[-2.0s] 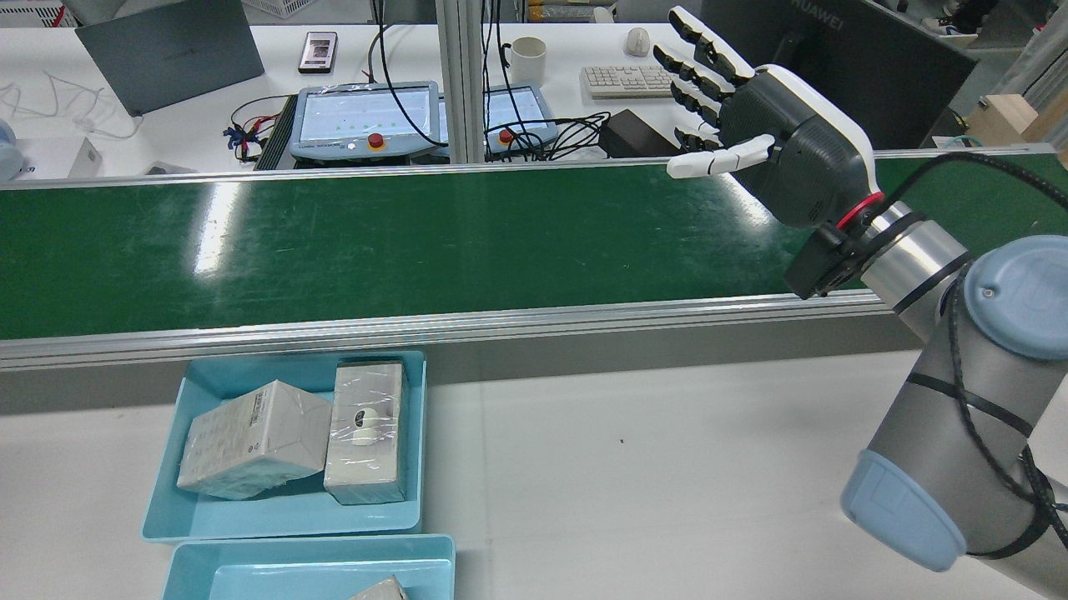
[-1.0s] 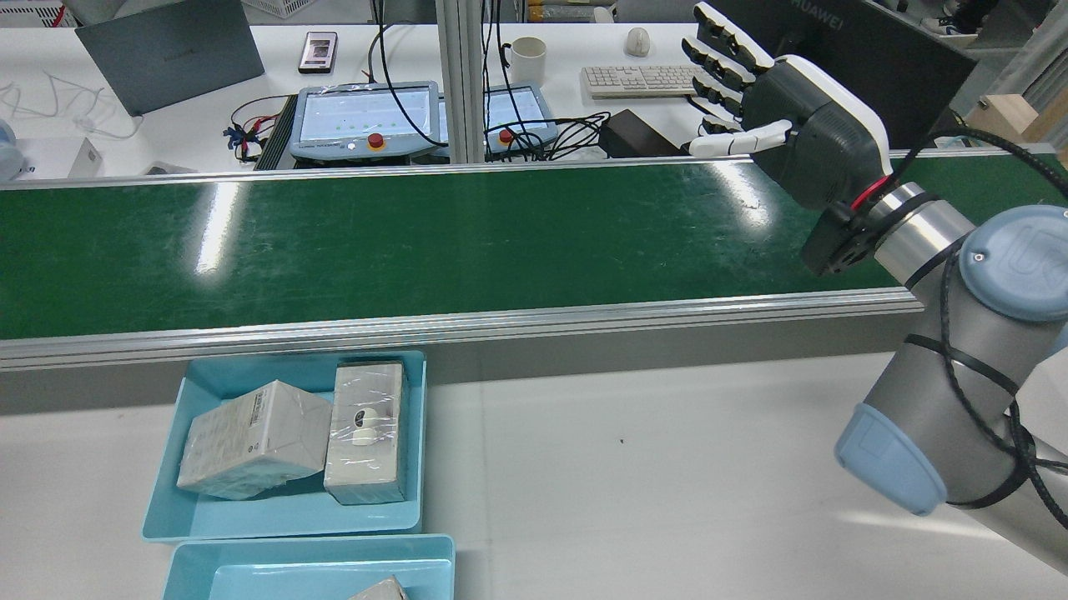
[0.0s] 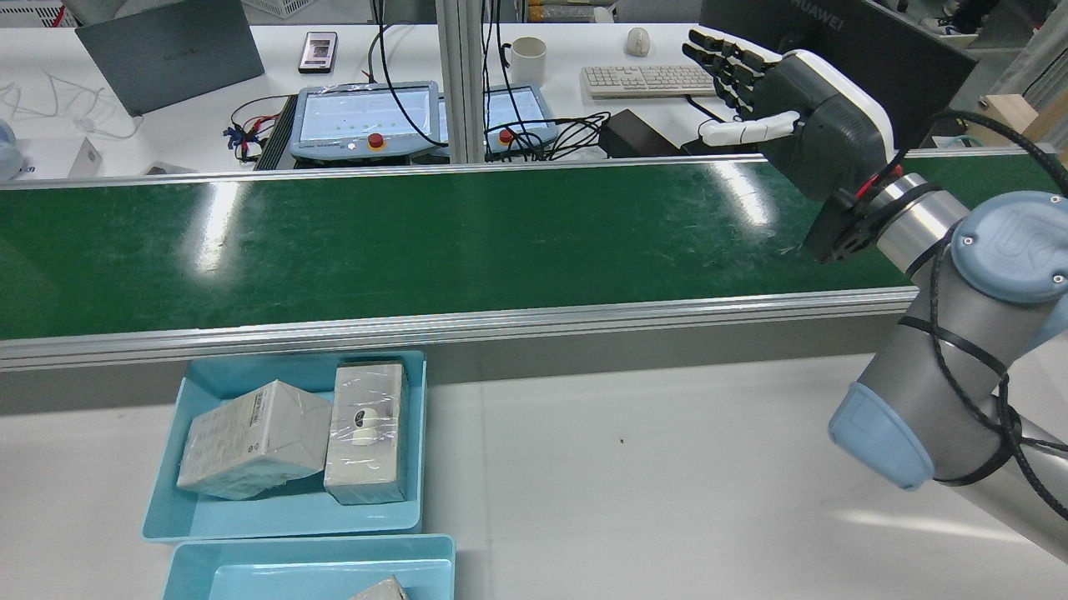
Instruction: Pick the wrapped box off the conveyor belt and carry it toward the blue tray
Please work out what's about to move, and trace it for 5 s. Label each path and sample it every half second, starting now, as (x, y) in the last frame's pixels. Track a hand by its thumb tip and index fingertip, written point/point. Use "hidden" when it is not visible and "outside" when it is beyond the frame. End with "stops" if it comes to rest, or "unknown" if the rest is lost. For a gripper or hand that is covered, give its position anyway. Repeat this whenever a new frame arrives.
white plastic-wrapped box: hidden (7, 232) (12, 231) (22, 222) (32, 213) (44, 208) (65, 205) (85, 202) (107, 202) (135, 200) (159, 198)
five-fingered robot hand: (703, 135)/(691, 33) (703, 132)/(691, 42) (701, 135)/(689, 46) (700, 140)/(689, 51) (695, 146)/(691, 51) (689, 152)/(692, 50) (686, 155)/(688, 57) (684, 158)/(684, 63) stops

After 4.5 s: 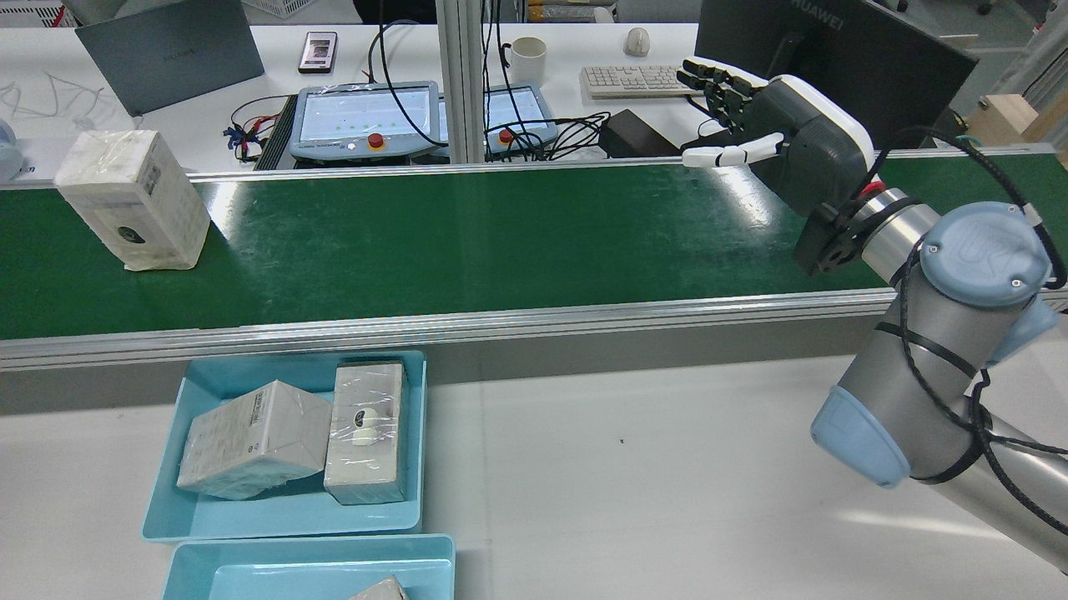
white plastic-wrapped box: (135, 200) (159, 198) (182, 197) (213, 196) (233, 195) (261, 194) (295, 193) (322, 191) (359, 190) (376, 188) (411, 187)
five-fingered robot hand: (684, 158)/(684, 63) (681, 158)/(681, 64) (678, 158)/(678, 65) (671, 158)/(673, 65) (667, 157)/(668, 65) (664, 157)/(665, 66) (661, 158)/(664, 69) (657, 153)/(660, 64) (651, 138)/(652, 50) (673, 113)/(678, 18) (671, 133)/(676, 45)

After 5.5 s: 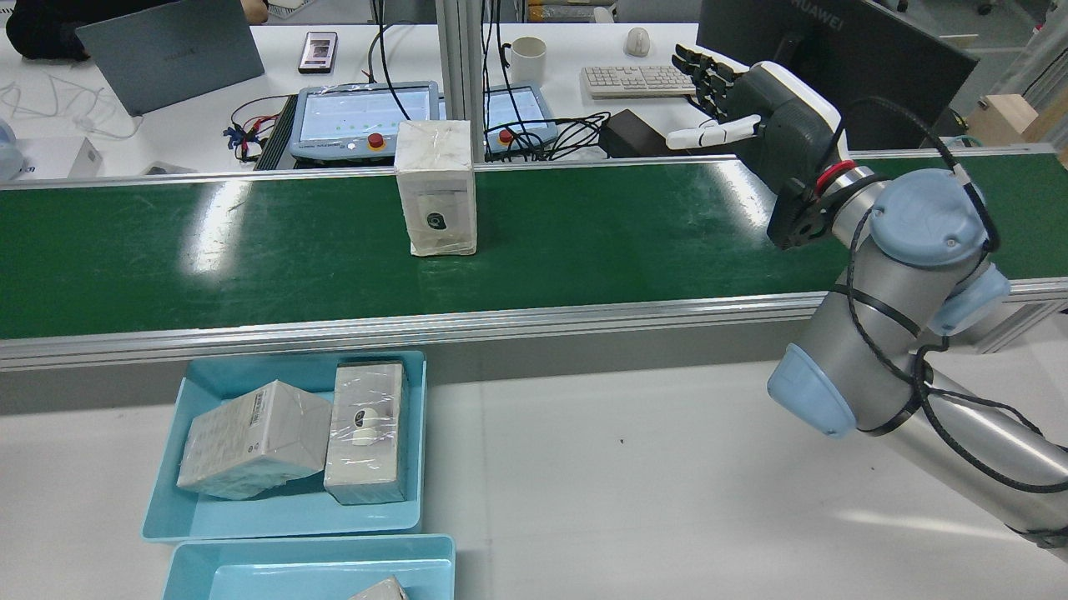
white plastic-wrapped box: (437, 185) (462, 185) (481, 183) (501, 183) (527, 182) (559, 182) (580, 184) (593, 187) (606, 190) (595, 189) (570, 204)
five-fingered robot hand: (667, 142)/(676, 47) (651, 167)/(657, 78) (637, 175)/(646, 87) (627, 182)/(634, 94) (611, 191)/(617, 102) (599, 198)/(599, 111) (597, 197)/(592, 116) (599, 191)/(592, 117) (601, 185)/(592, 118) (590, 161)/(587, 103) (566, 156)/(563, 104)

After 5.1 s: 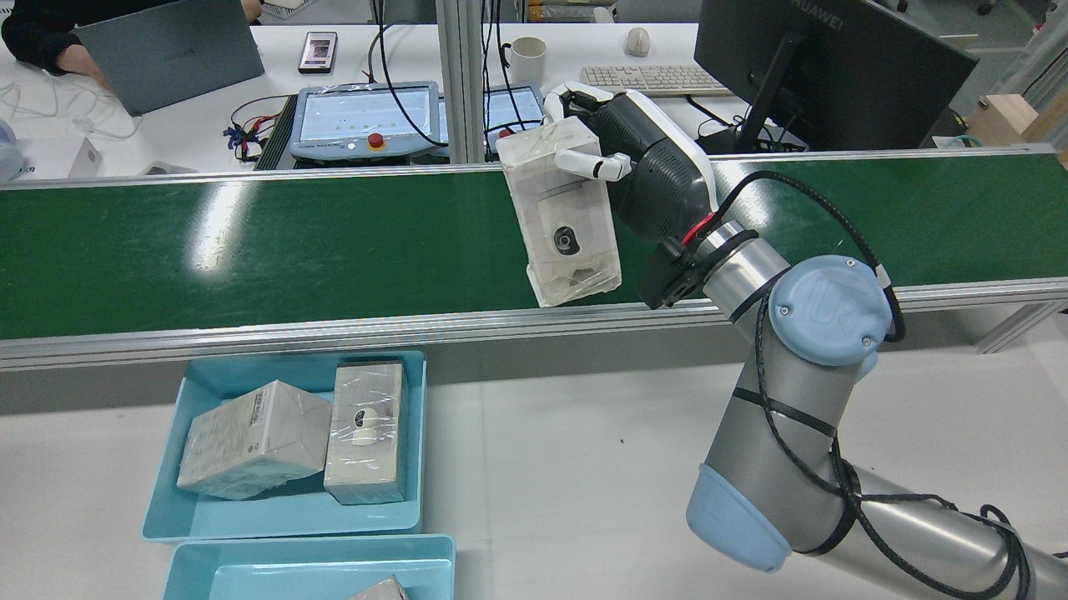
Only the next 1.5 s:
white plastic-wrapped box: (561, 212) (431, 342) (400, 376) (383, 397)
five-fingered robot hand: (557, 160)/(552, 110) (411, 299)/(424, 233) (369, 352)/(382, 253) (341, 393)/(344, 246)

